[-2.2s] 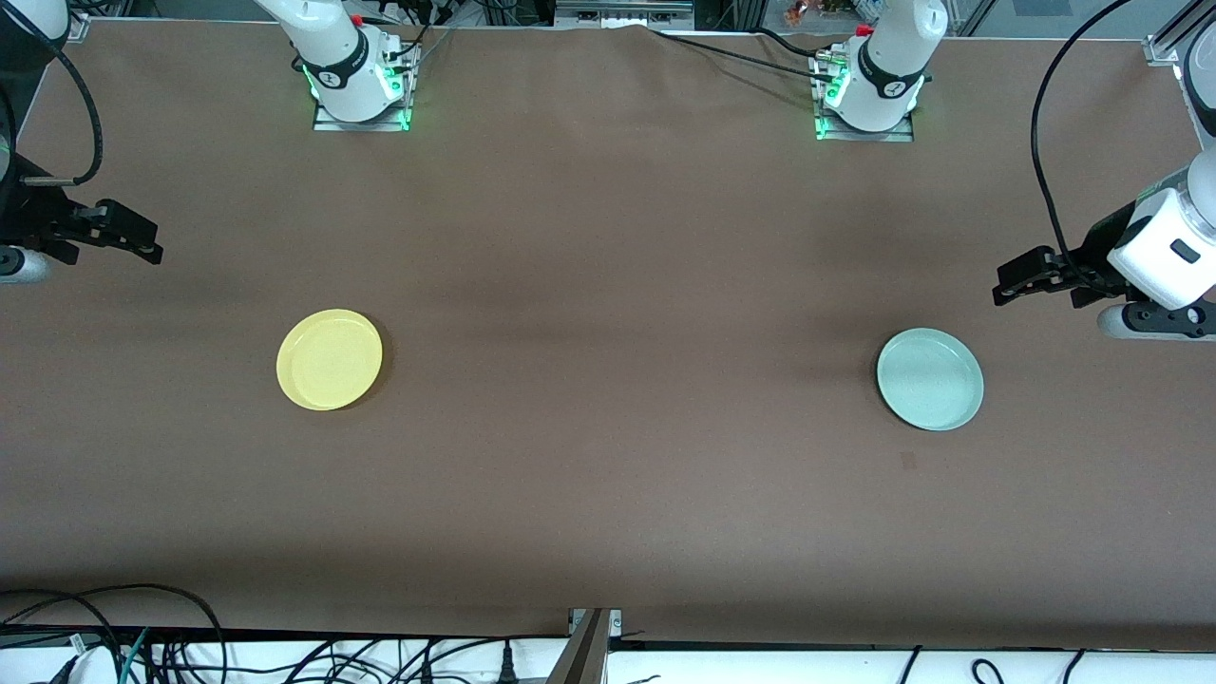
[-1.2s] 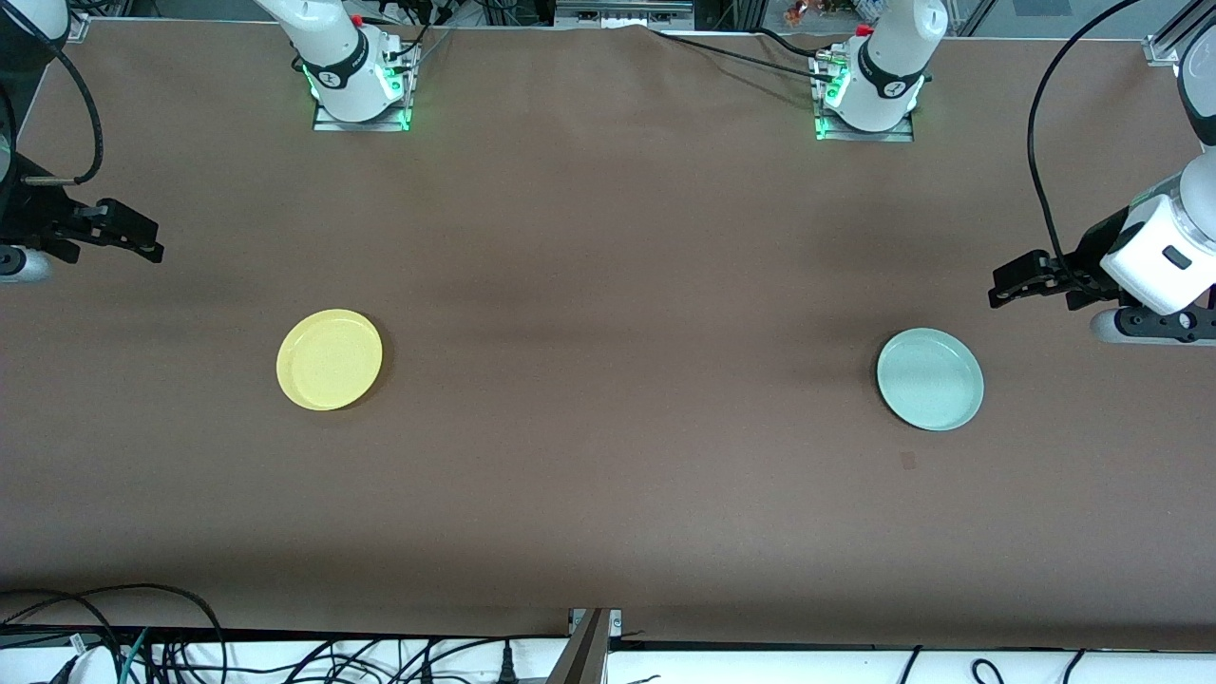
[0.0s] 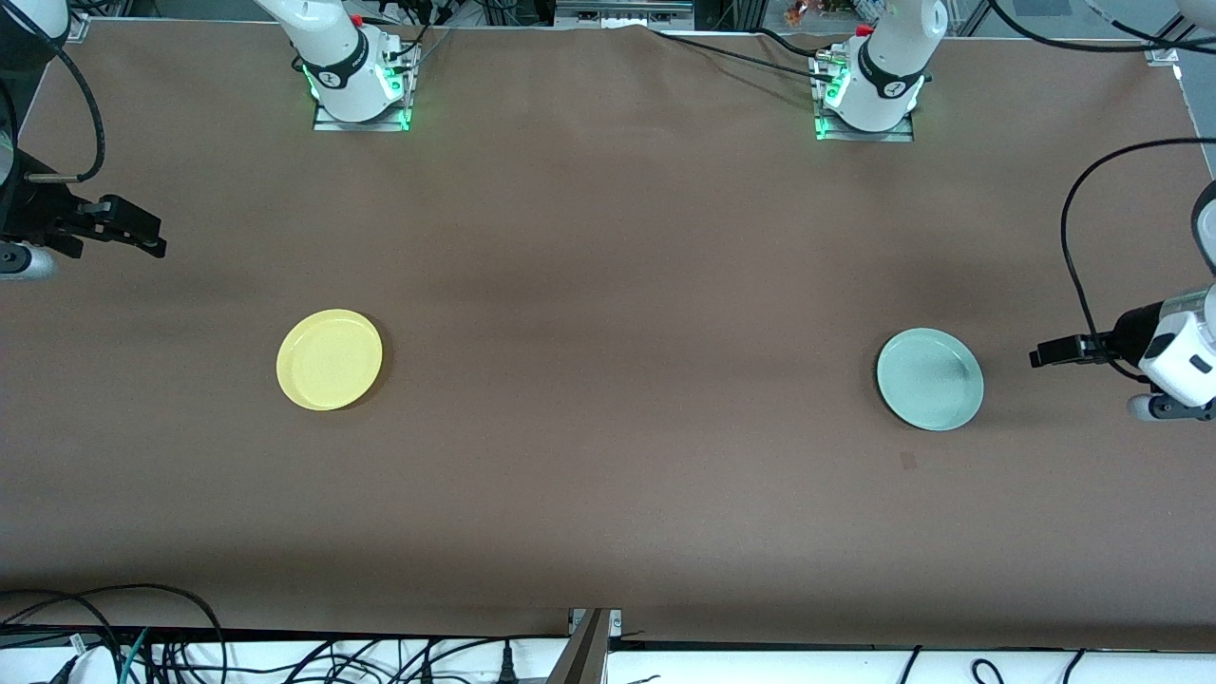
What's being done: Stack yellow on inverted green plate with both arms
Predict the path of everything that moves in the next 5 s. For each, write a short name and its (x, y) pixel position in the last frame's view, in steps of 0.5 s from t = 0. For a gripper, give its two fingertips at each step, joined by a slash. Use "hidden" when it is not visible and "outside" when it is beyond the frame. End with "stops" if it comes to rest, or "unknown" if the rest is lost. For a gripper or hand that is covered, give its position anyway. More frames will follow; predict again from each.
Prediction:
green plate: (929, 378) (929, 378) (929, 378) (929, 378) (925, 380) (905, 389) (884, 398) (857, 409) (810, 427) (764, 445) (722, 446)
robot's left gripper: (1033, 362)/(1092, 360) (1000, 378)/(1051, 376) (973, 378)/(1018, 379) (959, 369)/(1002, 370) (960, 368)/(986, 369) (971, 370)/(973, 370) (971, 394)/(973, 395) (910, 426)/(912, 427) (841, 456)/(842, 457) (785, 471)/(786, 472) (750, 452)/(751, 453)

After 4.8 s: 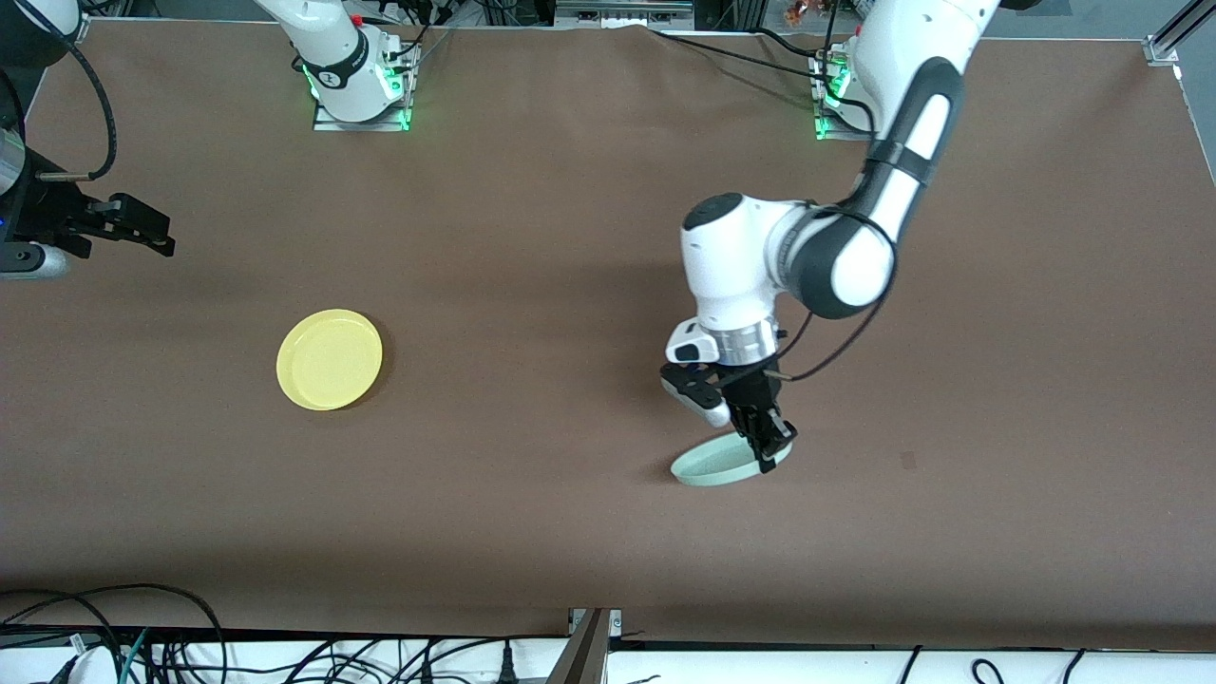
green plate: (732, 458) (702, 421) (687, 399) (676, 387) (664, 374) (642, 369) stops
robot's left gripper: (764, 466)/(766, 467) (723, 415)/(724, 415) (703, 388)/(703, 388) (691, 368)/(692, 368) (664, 346)/(666, 345) (619, 334)/(636, 333) (577, 315)/(619, 314) (610, 335)/(670, 338) (791, 366)/(864, 370) (938, 339)/(1012, 342) (1002, 312)/(1076, 312)
robot's right gripper: (90, 250)/(167, 249) (98, 251)/(174, 249) (98, 251)/(174, 249) (98, 251)/(174, 249) (98, 251)/(174, 249) (98, 251)/(174, 248) (98, 251)/(174, 248) (92, 253)/(166, 253) (165, 309)/(221, 313) (233, 347)/(275, 353) (272, 359)/(292, 363)

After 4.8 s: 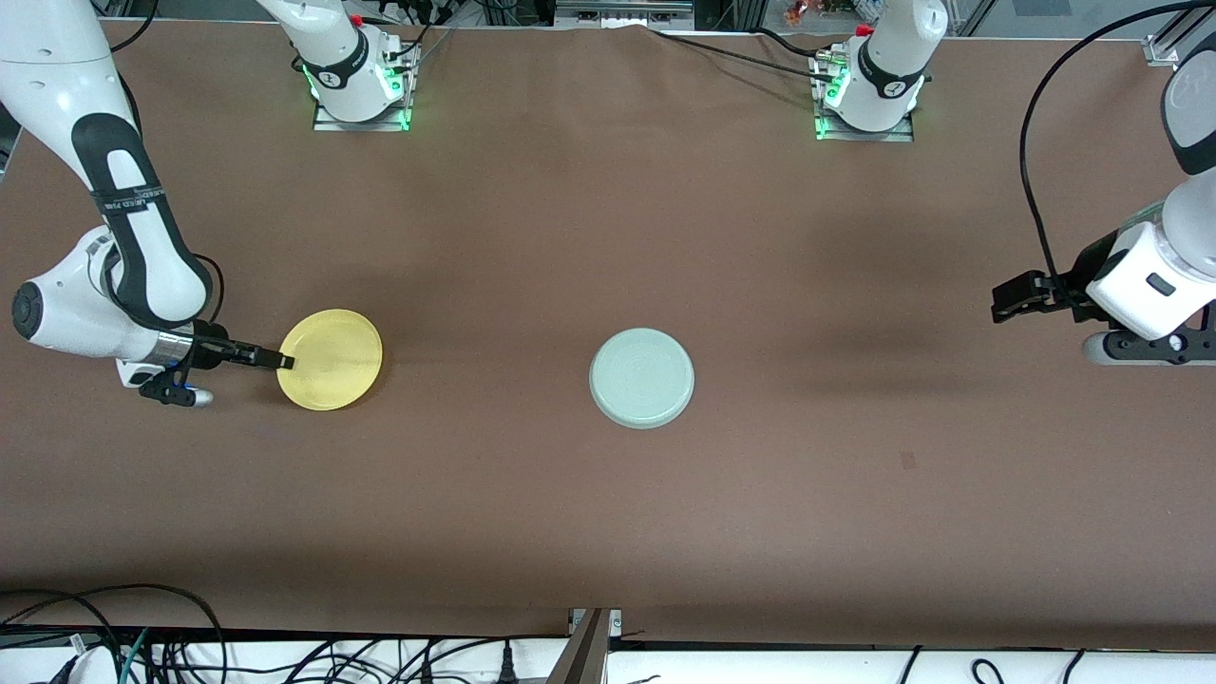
yellow plate: (329, 359) (330, 370) (365, 374) (534, 372) (635, 369) (646, 369) stops
robot's right gripper: (260, 356)/(289, 362) (283, 363)/(286, 363) (321, 365)/(322, 365) (486, 368)/(487, 368) (593, 348)/(594, 349) (592, 350)/(599, 352) (553, 367)/(596, 372) (446, 359)/(505, 362) (258, 311)/(329, 312) (123, 225)/(199, 222) (102, 226)/(176, 227)

